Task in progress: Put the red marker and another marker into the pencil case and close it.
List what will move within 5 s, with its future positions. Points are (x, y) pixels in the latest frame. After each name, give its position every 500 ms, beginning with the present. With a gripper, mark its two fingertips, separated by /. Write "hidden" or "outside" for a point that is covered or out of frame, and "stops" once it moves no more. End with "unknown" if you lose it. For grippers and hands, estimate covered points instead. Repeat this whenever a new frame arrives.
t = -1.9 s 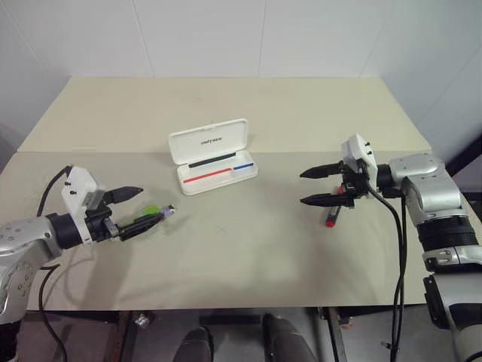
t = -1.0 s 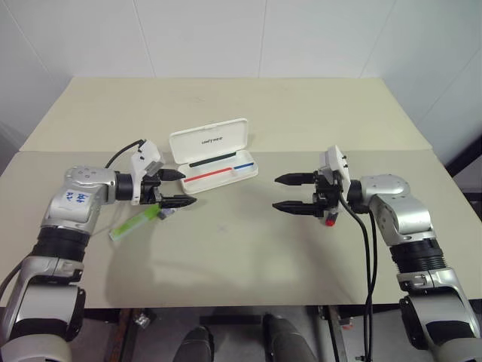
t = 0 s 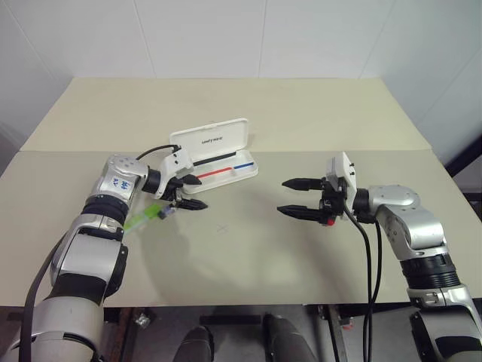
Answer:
white pencil case: (214, 156) (214, 156) (216, 145) (231, 161) (237, 193) (235, 212) (234, 215) (234, 215) (234, 215) (229, 216) (227, 216)
left gripper: (202, 183)/(209, 207) (204, 185)/(208, 193) (205, 176)/(208, 182) (212, 195)/(215, 202) (218, 229)/(221, 236) (218, 244)/(219, 251) (221, 234)/(224, 265) (220, 204)/(230, 243) (195, 196)/(206, 235) (178, 198)/(189, 237) (172, 192)/(184, 232)
right gripper: (282, 184)/(276, 209) (282, 184)/(277, 208) (288, 181)/(281, 205) (314, 184)/(307, 207) (335, 191)/(330, 216) (335, 192)/(330, 218) (332, 190)/(327, 215) (339, 188)/(324, 204) (344, 191)/(324, 202) (334, 192)/(315, 202) (325, 192)/(316, 196)

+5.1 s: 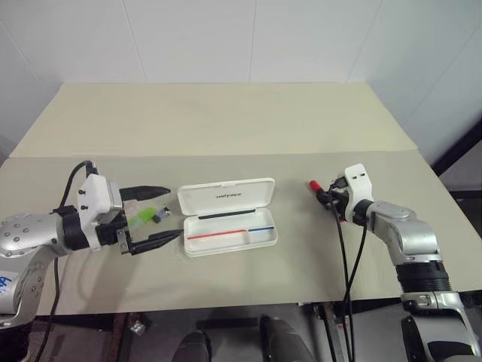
red and black marker: (328, 201) (304, 148) (266, 191) (233, 215) (229, 216) (225, 217) (222, 218) (222, 218) (222, 218) (223, 218) (227, 216)
green highlighter: (128, 225) (128, 225) (128, 225) (128, 225) (128, 225) (128, 225) (128, 225) (128, 225) (128, 225) (129, 225) (128, 212)
left gripper: (171, 191)/(184, 231) (167, 183)/(181, 222) (164, 186)/(179, 223) (156, 193)/(173, 230) (153, 195)/(171, 232) (150, 197)/(168, 233) (143, 197)/(163, 231) (123, 212)/(144, 238) (113, 217)/(132, 240) (122, 220)/(137, 239) (123, 208)/(132, 219)
right gripper: (323, 192)/(316, 195) (297, 138)/(291, 146) (256, 185)/(254, 195) (224, 210)/(224, 220) (221, 208)/(223, 228) (218, 207)/(222, 236) (227, 198)/(233, 235) (253, 194)/(256, 228) (270, 190)/(270, 222) stops

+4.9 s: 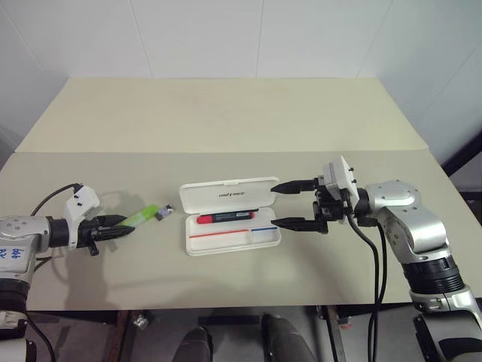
green highlighter: (132, 222) (112, 174) (188, 163) (230, 185) (236, 216) (230, 235) (227, 236) (227, 237) stops
left gripper: (127, 218)/(136, 228) (105, 170)/(116, 183) (181, 157)/(186, 174) (223, 178)/(227, 195) (230, 210)/(234, 225) (225, 228)/(229, 242) (216, 220)/(222, 235) (187, 175)/(203, 194) (158, 130)/(185, 153) (130, 129)/(162, 152) (144, 180)/(167, 199)
right gripper: (270, 190)/(271, 222) (282, 188)/(284, 221) (294, 191)/(295, 222) (303, 193)/(302, 223) (303, 194)/(301, 223) (304, 192)/(302, 221) (310, 194)/(307, 223) (311, 193)/(308, 222) (311, 192)/(308, 221) (312, 191)/(309, 219) (312, 194)/(310, 223)

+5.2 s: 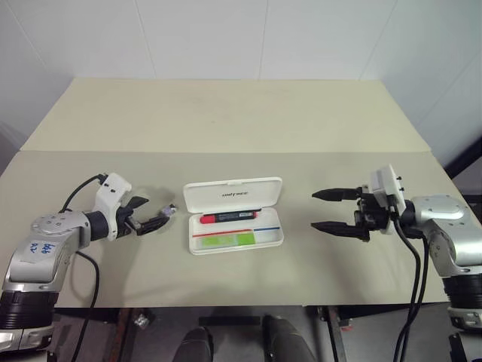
small purple and black eraser: (166, 212) (166, 212) (166, 212) (145, 176) (186, 133) (230, 138) (248, 177) (267, 215) (271, 227) (271, 232) (271, 235)
left gripper: (149, 200)/(169, 218) (157, 198)/(175, 215) (167, 201)/(178, 213) (151, 172)/(156, 179) (194, 129)/(197, 137) (237, 135)/(239, 143) (253, 173)/(256, 182) (269, 212)/(273, 220) (273, 207)/(280, 222) (274, 183)/(285, 211) (254, 151)/(271, 187)
right gripper: (312, 195)/(310, 225) (315, 193)/(313, 222) (313, 194)/(311, 222) (311, 193)/(309, 222) (312, 189)/(309, 218) (319, 189)/(315, 217) (330, 192)/(325, 219) (341, 195)/(335, 221) (341, 196)/(335, 222) (339, 196)/(333, 222) (338, 189)/(334, 216)

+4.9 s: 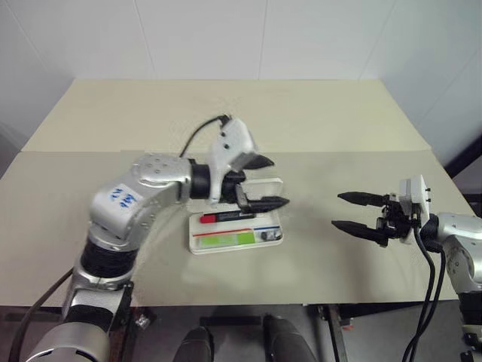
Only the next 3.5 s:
white pencil case: (233, 216) (233, 216) (233, 216) (234, 217) (236, 226) stops
left gripper: (275, 164)/(290, 201) (188, 118)/(206, 146) (178, 148)/(180, 151) (198, 176)/(200, 178) (207, 214)/(209, 217) (213, 233)/(214, 236) (219, 223)/(220, 226) (213, 176)/(218, 199)
right gripper: (337, 195)/(331, 222) (339, 170)/(339, 200) (332, 172)/(331, 200) (334, 167)/(334, 195) (333, 171)/(334, 200) (328, 175)/(330, 203) (327, 177)/(329, 205) (326, 172)/(328, 200)

